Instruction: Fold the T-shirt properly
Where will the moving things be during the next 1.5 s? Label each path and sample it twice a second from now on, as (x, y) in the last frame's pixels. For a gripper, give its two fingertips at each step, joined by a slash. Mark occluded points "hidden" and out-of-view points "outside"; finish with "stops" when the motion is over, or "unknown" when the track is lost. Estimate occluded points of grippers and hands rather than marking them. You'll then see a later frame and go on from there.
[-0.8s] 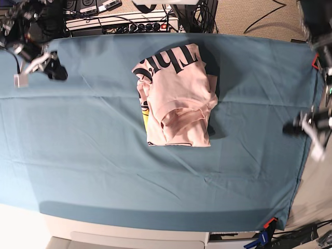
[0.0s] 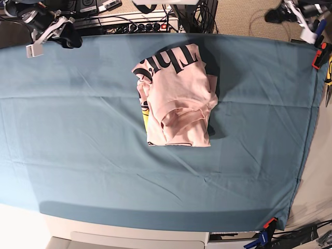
robot's left gripper: (272, 23)/(269, 22) outside (229, 1)/outside (243, 10)/(237, 10)
robot's right gripper: (82, 40)/(76, 41) (93, 17)/(90, 14) (110, 11)/(105, 11) (111, 11)/(104, 10)

